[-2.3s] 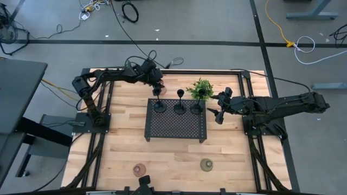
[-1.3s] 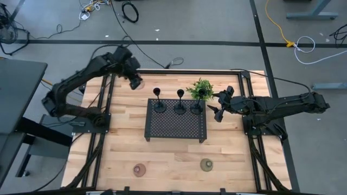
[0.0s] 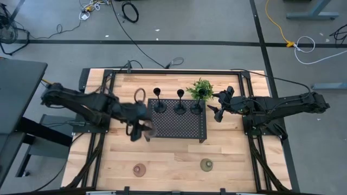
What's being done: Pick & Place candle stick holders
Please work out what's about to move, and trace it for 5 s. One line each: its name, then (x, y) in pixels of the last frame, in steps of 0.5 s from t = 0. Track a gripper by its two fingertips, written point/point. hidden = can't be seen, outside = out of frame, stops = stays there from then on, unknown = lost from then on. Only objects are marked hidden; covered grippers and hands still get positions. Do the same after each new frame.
pink glass candle holder: (150, 130) (160, 129) (171, 129) (175, 128) stops
robot's left gripper: (152, 122)/(152, 128) (166, 127)/(165, 133) (175, 123)/(175, 129) (180, 121)/(180, 127) (180, 120)/(181, 130) (184, 121)/(184, 131) (184, 121)/(182, 131) (179, 121)/(177, 132) stops
robot's right gripper: (206, 105)/(211, 95) (206, 105)/(211, 95) (206, 105)/(211, 95) (206, 105)/(211, 95) (206, 105)/(211, 95) (206, 107)/(210, 97) (206, 115)/(208, 104) (217, 149)/(213, 139) (218, 166)/(216, 155) (211, 173)/(211, 161) (205, 171)/(206, 160)

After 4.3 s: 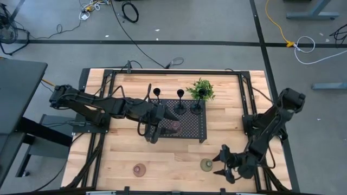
green glass candle holder: (207, 165) (207, 165) (207, 165) (207, 165) (206, 162) (202, 149) (199, 137) (196, 127) stops
robot's left gripper: (179, 121)/(177, 131) (179, 121)/(177, 131) (179, 121)/(177, 131) (179, 120)/(177, 131) (179, 120)/(177, 131) (179, 120)/(177, 131) (179, 120)/(177, 131) (179, 121)/(177, 131) (178, 121)/(177, 131) (178, 121)/(177, 131) (163, 135)/(162, 145)
robot's right gripper: (213, 173)/(212, 162) (207, 171)/(207, 160) (205, 170)/(205, 160) (204, 167)/(204, 163) (207, 167)/(207, 162) (201, 146)/(201, 141) (192, 131)/(194, 126) (191, 128)/(192, 124) (190, 131)/(193, 121) (189, 132)/(193, 120) (196, 131)/(200, 120)

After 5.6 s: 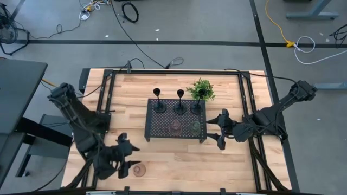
pink glass candle holder: (139, 170) (139, 170) (139, 170) (140, 169) (140, 168) (141, 166) (144, 165) (156, 152) (158, 132) (158, 128) (156, 126)
robot's left gripper: (141, 150)/(141, 161) (133, 164)/(134, 173) (133, 166)/(135, 176) (136, 163)/(139, 173) (139, 162)/(141, 171) (141, 164)/(142, 168) (144, 163)/(145, 167) (155, 150)/(156, 155) (158, 129)/(160, 134) (159, 119)/(161, 123) (159, 119)/(161, 123)

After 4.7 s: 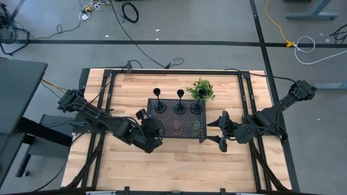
robot's left gripper: (160, 121)/(162, 125) (157, 116)/(159, 120) (150, 117)/(152, 121) (155, 123)/(157, 127) (160, 121)/(161, 125) (160, 123)/(161, 127) (159, 121)/(161, 126) (159, 119)/(161, 127) (155, 119)/(157, 128) (152, 124)/(152, 133) (152, 124)/(152, 133)

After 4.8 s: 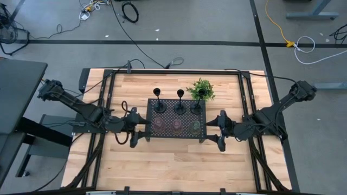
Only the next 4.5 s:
robot's left gripper: (152, 124)/(152, 133) (148, 120)/(148, 129) (132, 107)/(132, 114) (133, 105)/(134, 112) stops
robot's right gripper: (203, 136)/(205, 125) (218, 126)/(216, 117) (233, 108)/(227, 102) (221, 111)/(219, 106) stops

